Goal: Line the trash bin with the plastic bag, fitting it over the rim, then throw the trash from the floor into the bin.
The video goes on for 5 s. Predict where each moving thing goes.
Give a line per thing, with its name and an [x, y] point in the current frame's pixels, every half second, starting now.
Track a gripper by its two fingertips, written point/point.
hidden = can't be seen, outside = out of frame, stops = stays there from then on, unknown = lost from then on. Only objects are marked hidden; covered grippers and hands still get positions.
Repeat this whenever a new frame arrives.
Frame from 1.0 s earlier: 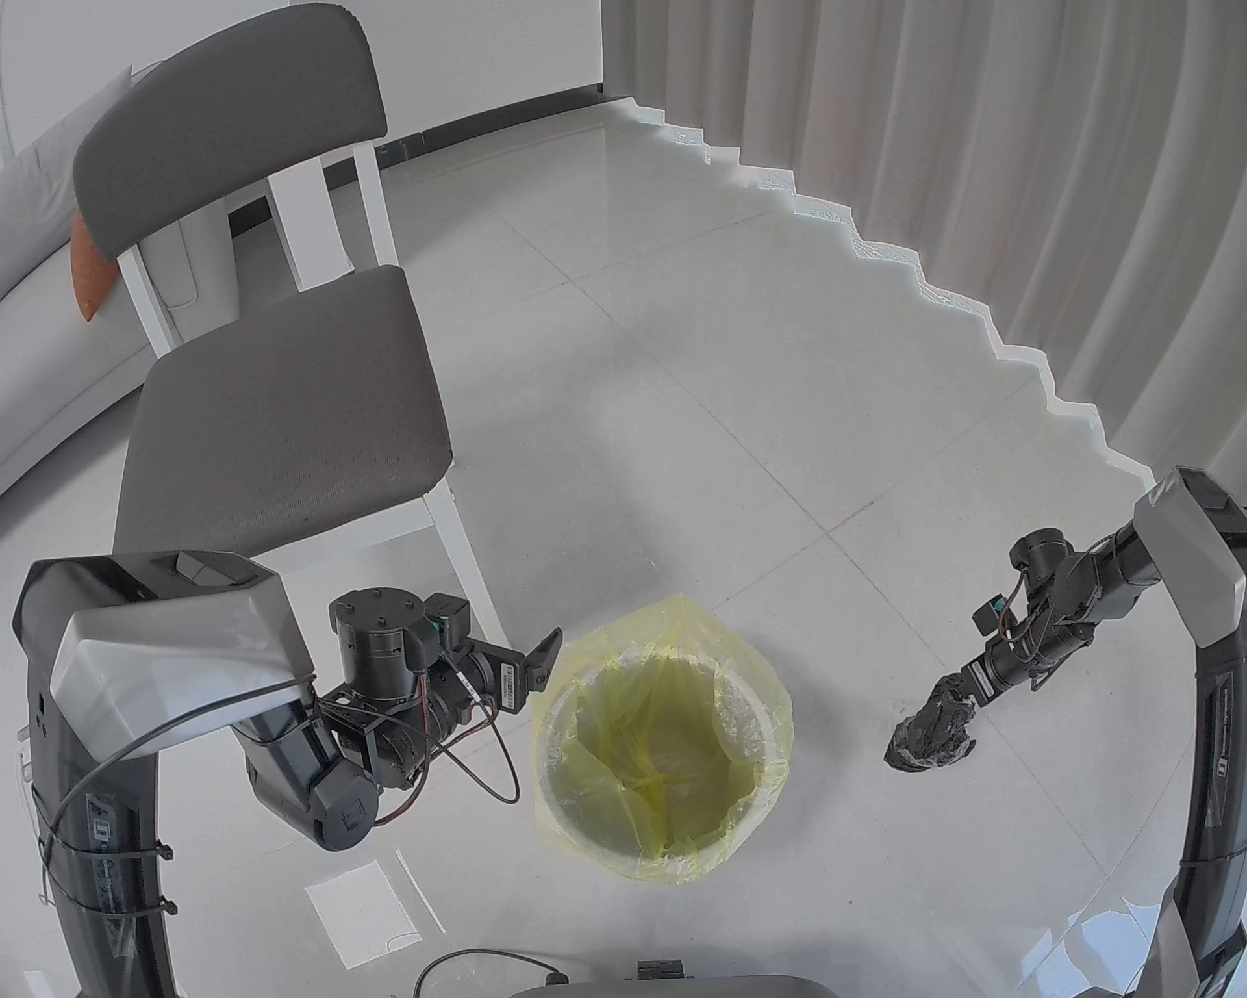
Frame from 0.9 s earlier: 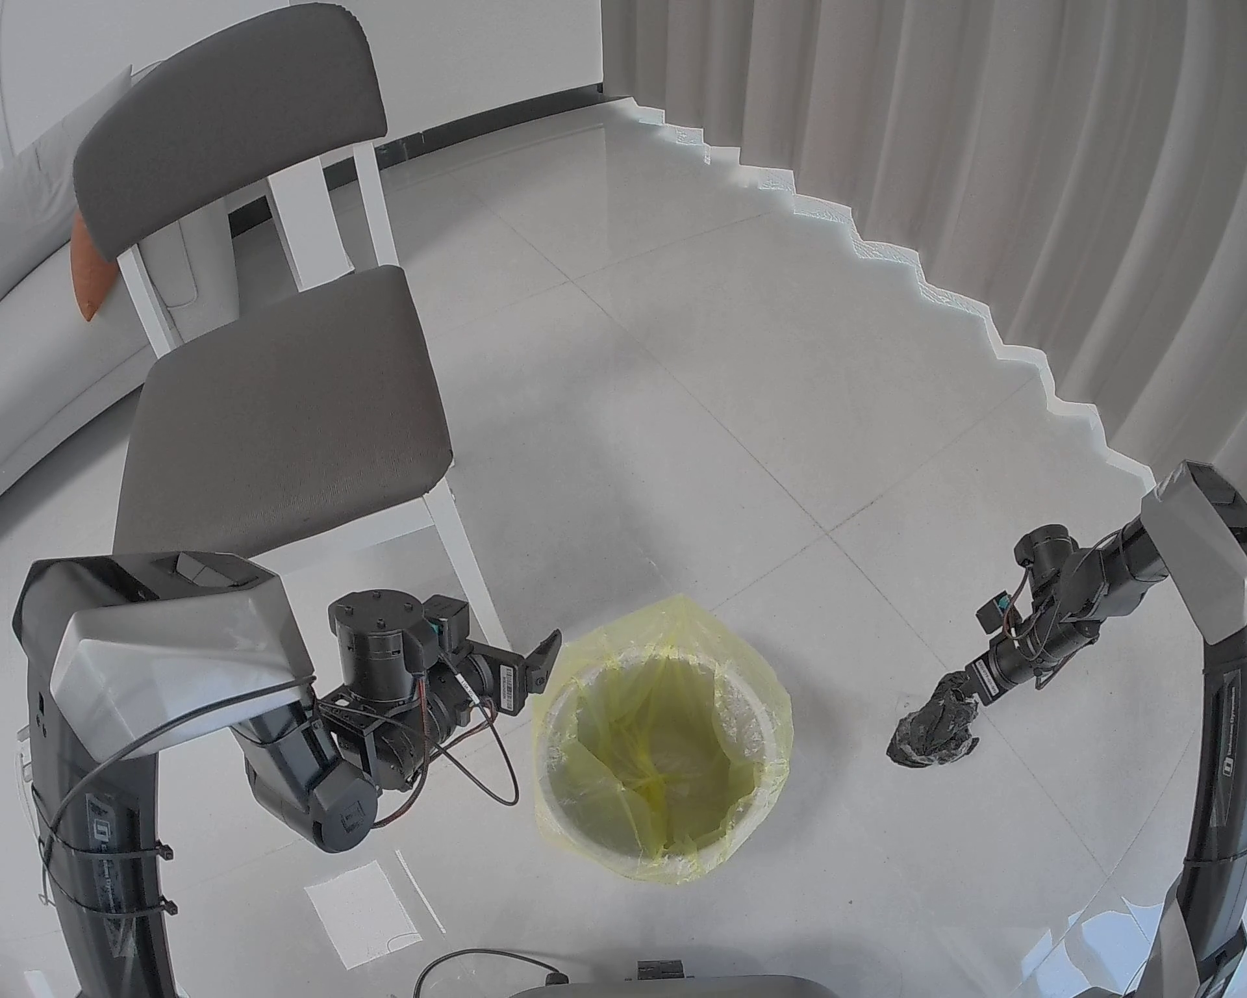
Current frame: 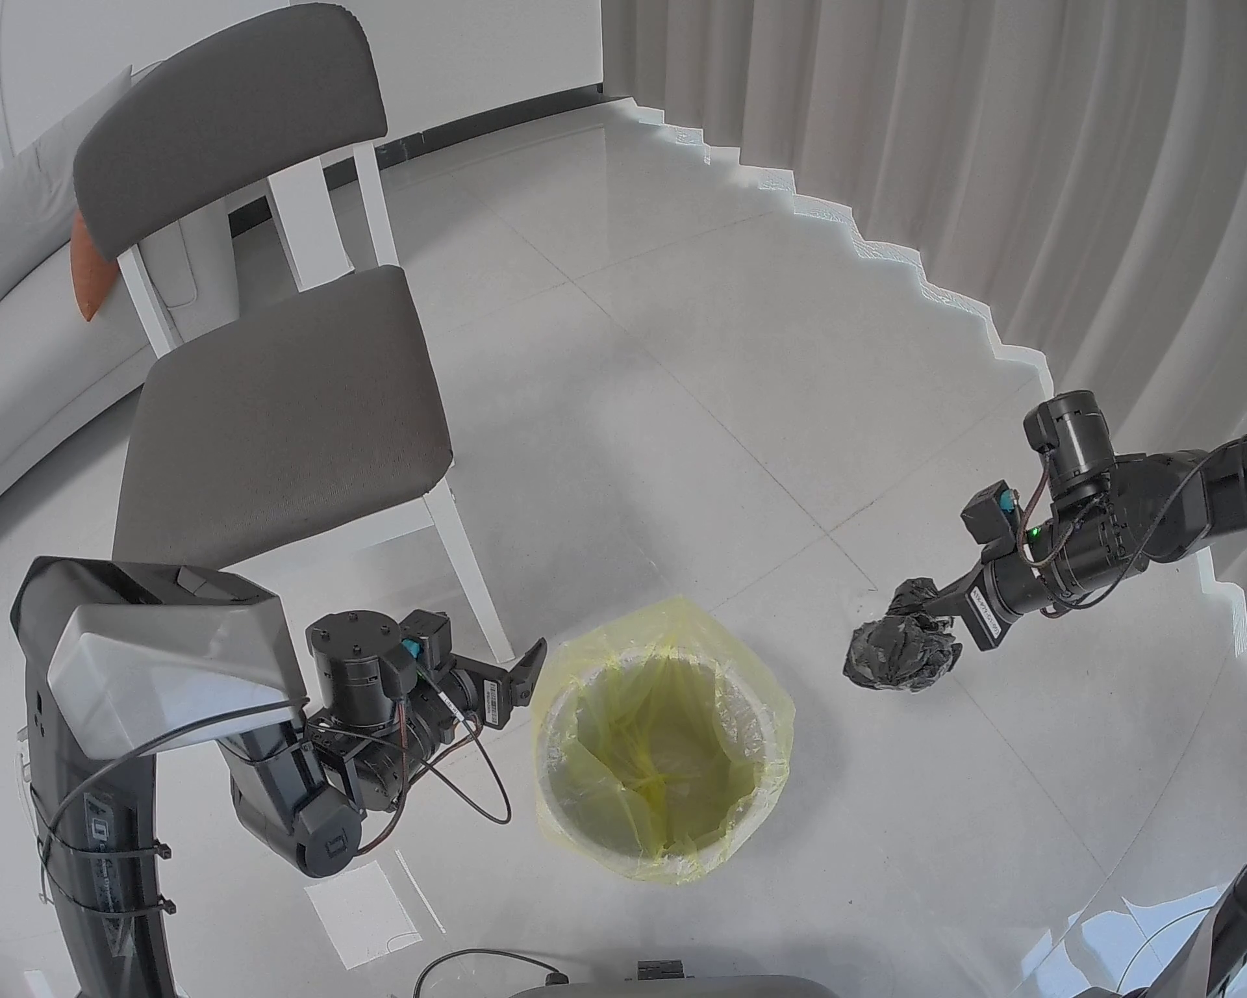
crumpled black plastic trash: [902, 641] [830, 672] [757, 703] [696, 733] [680, 761] [670, 790] [670, 804] stops
robot's left gripper: [448, 621]/[542, 650] [438, 614]/[533, 642] [428, 598]/[525, 625] [417, 590]/[515, 615] [417, 598]/[513, 623] [416, 603]/[512, 628] [429, 640]/[522, 668] [480, 627]/[566, 649] [474, 656]/[554, 678] [466, 672]/[544, 695] [419, 640]/[500, 659]
robot's right gripper: [930, 607]/[932, 604] [829, 610]/[832, 605] [734, 648]/[737, 643] [691, 697]/[693, 692] [672, 739]/[674, 735] [650, 782]/[680, 728] [670, 759]/[718, 684] [791, 669]/[848, 606] [862, 653]/[920, 592] [866, 659]/[924, 598] [876, 663]/[935, 601]

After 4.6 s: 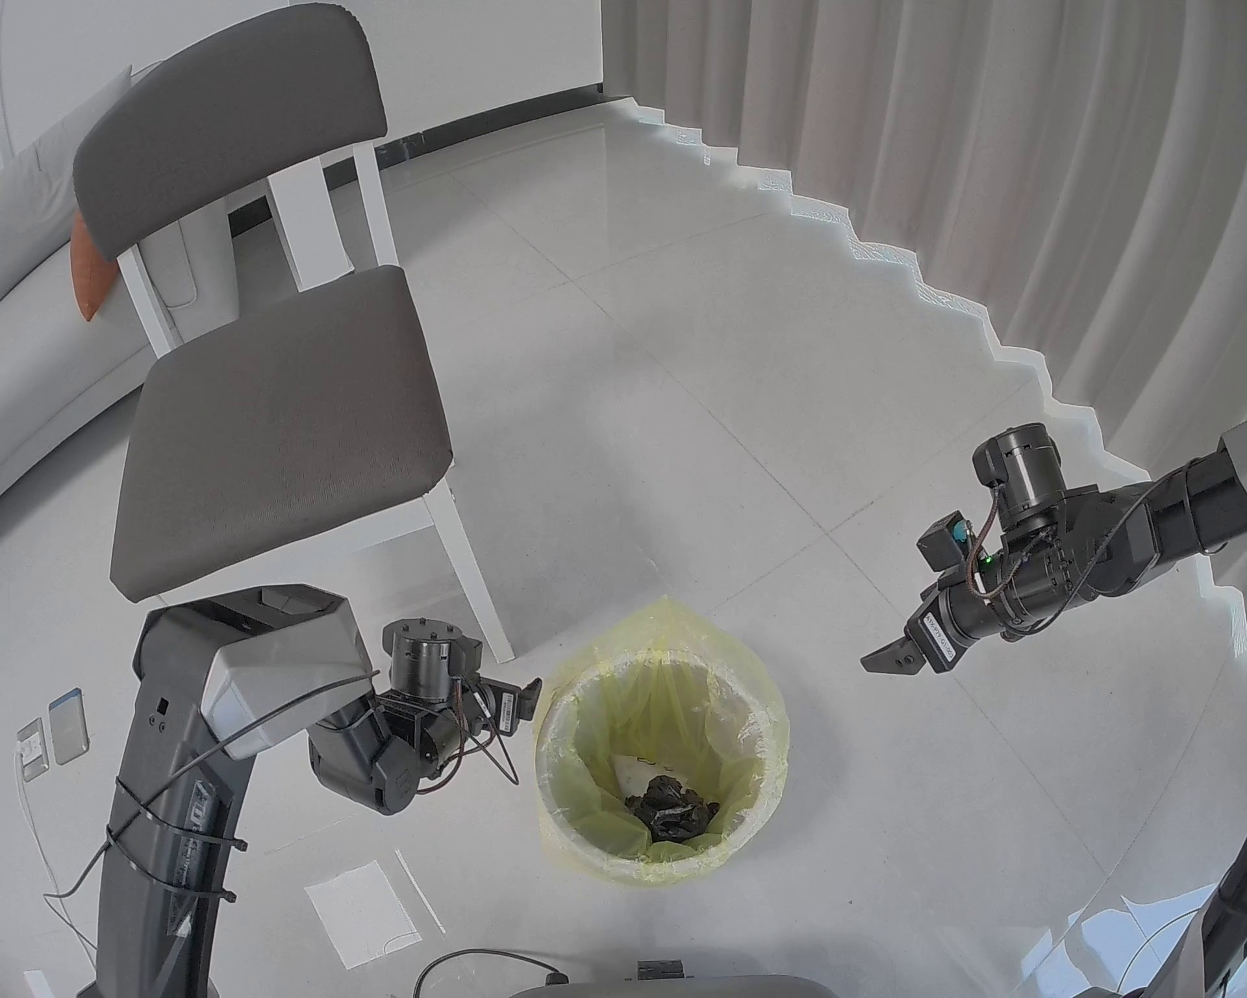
robot's left gripper: [459, 665]/[536, 687] [415, 635]/[498, 656] [377, 584]/[475, 613] [245, 564]/[352, 593] [95, 623]/[186, 655] outside/[50, 700] outside/[42, 779] [24, 823]/[96, 838] [59, 837]/[143, 875] stops
robot's right gripper: [866, 659]/[924, 598] [883, 663]/[943, 600] [982, 637]/[1053, 575] [1117, 682]/[1187, 629] [1188, 822]/[1243, 764] [1158, 899]/[1210, 828] [1170, 855]/[1243, 773] [1180, 833]/[1245, 790] [1172, 840]/[1239, 791] [1171, 843]/[1237, 792] [1180, 832]/[1244, 790]

